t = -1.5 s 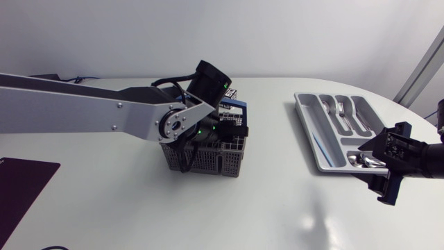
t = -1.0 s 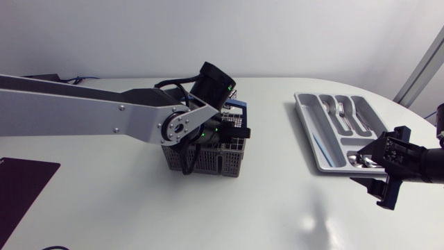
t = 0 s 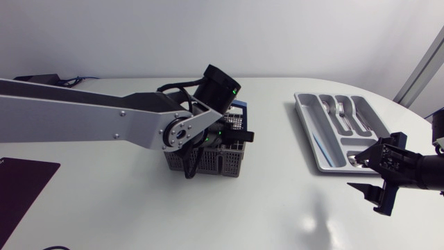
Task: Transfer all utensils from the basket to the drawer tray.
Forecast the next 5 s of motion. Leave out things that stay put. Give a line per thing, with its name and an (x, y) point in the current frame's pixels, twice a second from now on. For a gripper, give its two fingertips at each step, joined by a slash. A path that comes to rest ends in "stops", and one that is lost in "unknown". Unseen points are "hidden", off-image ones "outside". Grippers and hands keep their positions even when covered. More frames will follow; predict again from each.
light green plastic spoon: hidden hidden hidden hidden (224, 124) (237, 133) (252, 146) (260, 154) (262, 159) (263, 164) (308, 153)
robot's left gripper: (222, 134)/(223, 134) (223, 122)/(224, 122) (225, 116)/(226, 116) (223, 112)/(223, 112) (223, 105)/(223, 105) (226, 100)/(226, 99) (251, 120)/(251, 120) (259, 145)/(259, 145) (261, 148)/(261, 148) (253, 146)/(262, 146) (216, 114)/(241, 110)
robot's right gripper: (343, 183)/(351, 156) (342, 183)/(349, 156) (342, 182)/(351, 154) (337, 186)/(345, 157) (315, 186)/(322, 156) (293, 176)/(303, 146) (268, 178)/(274, 147) (256, 181)/(258, 154) (252, 175)/(253, 159) (251, 169)/(251, 168) (281, 156)/(281, 156)

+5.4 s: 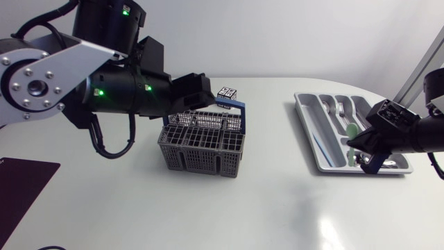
light green plastic spoon: (352, 142) hidden hidden (373, 165) (373, 165) (373, 165) (373, 165) (373, 165) (373, 165) hidden hidden
robot's left gripper: (185, 108)/(212, 102) (164, 110)/(194, 107) (145, 118)/(175, 115) (129, 122)/(159, 120) (123, 142)/(151, 141) (130, 149)/(156, 149) (137, 149)/(164, 150) (135, 147)/(162, 148) (128, 143)/(157, 144) (110, 137)/(142, 136) (94, 139)/(128, 140)
robot's right gripper: (345, 141)/(345, 141) (377, 140)/(377, 140) (373, 159)/(379, 151) (369, 160)/(386, 138) (294, 159)/(310, 135) (248, 170)/(262, 148) (233, 162)/(248, 142) (236, 156)/(251, 137) (242, 158)/(258, 138) (284, 147)/(308, 123) (343, 129)/(384, 113)

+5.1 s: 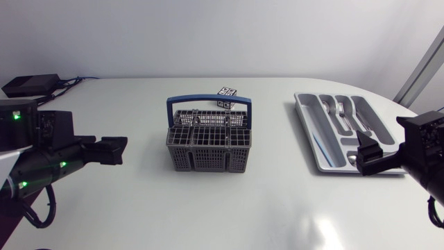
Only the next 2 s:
robot's left gripper: (92, 141)/(126, 142) (81, 151)/(116, 154) (74, 162)/(110, 166) (71, 165)/(108, 170) (61, 161)/(99, 163)
robot's right gripper: (350, 131)/(393, 116) (353, 142)/(398, 133) (348, 150)/(390, 148) (347, 152)/(387, 151) (347, 152)/(387, 151)

